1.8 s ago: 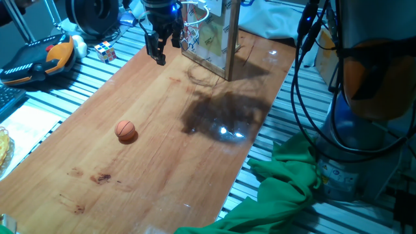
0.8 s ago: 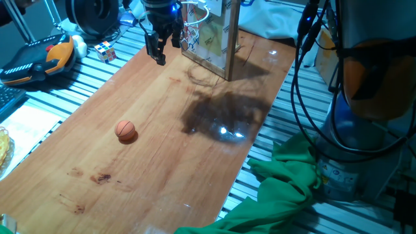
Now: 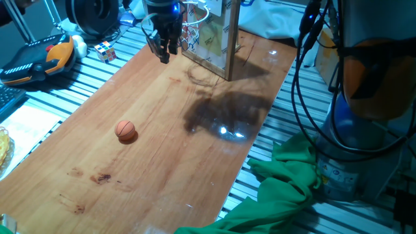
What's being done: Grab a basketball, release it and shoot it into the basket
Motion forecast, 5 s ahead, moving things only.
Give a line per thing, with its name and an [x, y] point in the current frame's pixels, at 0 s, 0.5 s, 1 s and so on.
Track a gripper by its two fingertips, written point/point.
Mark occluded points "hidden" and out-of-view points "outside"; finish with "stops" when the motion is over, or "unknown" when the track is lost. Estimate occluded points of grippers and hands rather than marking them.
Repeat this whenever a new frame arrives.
black two-finger gripper: [165, 62]/[174, 53] [162, 66]/[167, 58] [158, 72]/[159, 65] [153, 83]/[154, 75] [149, 94]/[150, 84] [146, 104]/[148, 93] [145, 110]/[147, 98] [144, 112]/[147, 100] [144, 112]/[147, 100] [143, 112]/[145, 101] [137, 116]/[140, 107]

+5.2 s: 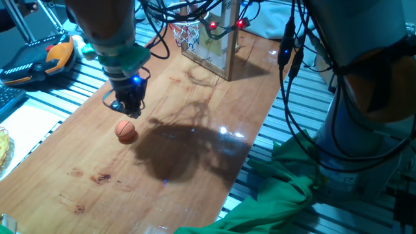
small orange basketball: [125, 130] [125, 130] [125, 130] [125, 130] [125, 130] [125, 130] [125, 130] [125, 130] [125, 130] [124, 126] [125, 110]
black two-finger gripper: [134, 118]/[138, 109] [125, 124]/[135, 115] [120, 130]/[135, 114] [117, 134]/[134, 115] [115, 136]/[133, 118] [114, 138]/[132, 119] [114, 140]/[132, 121] [115, 141]/[132, 122] [117, 140]/[131, 123] [118, 135]/[130, 118] [117, 118]/[131, 103]

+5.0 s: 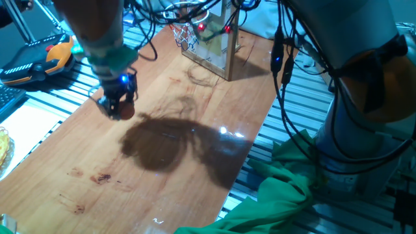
small orange basketball: [125, 110] [131, 92] [137, 76] [140, 73] [140, 73] [142, 66] [147, 52] [155, 33] [164, 24] [170, 20] [168, 21]
black two-finger gripper: [117, 118]/[131, 103] [123, 100]/[136, 85] [128, 84]/[143, 68] [131, 81]/[146, 65] [131, 81]/[147, 65] [133, 74]/[149, 59] [137, 59]/[153, 44] [146, 40]/[161, 25] [155, 31]/[170, 16] [161, 28]/[176, 13] [159, 29]/[174, 14]

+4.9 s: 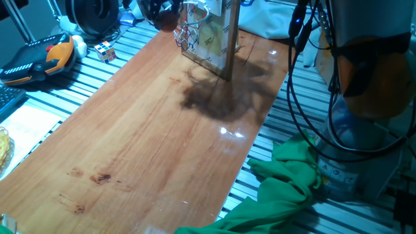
small orange basketball: [168, 21] [168, 21] [169, 18] [174, 4] [179, 2] [182, 1] [183, 0] [183, 0] [185, 11] [187, 29] [196, 46]
black two-finger gripper: [159, 29]/[174, 14] [159, 28]/[174, 13] [159, 25]/[175, 10] [164, 11]/[180, 0] [170, 8]/[186, 0] [173, 7]/[188, 0] [173, 6]/[189, 0] [174, 6]/[189, 0] [172, 7]/[191, 0] [171, 7]/[192, 0] [170, 9]/[190, 0]

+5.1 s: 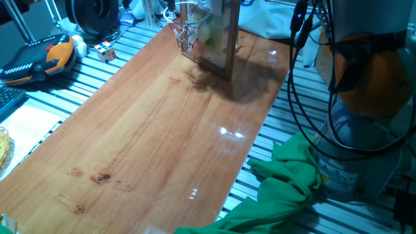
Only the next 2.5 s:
small orange basketball: [198, 49] [121, 108] [29, 174] [1, 208] [20, 201] [33, 199]
black two-finger gripper: [170, 10]/[190, 0] [169, 11]/[189, 0] [169, 11]/[188, 0] [172, 13]/[189, 0] [172, 17]/[187, 0] [170, 26]/[180, 11]

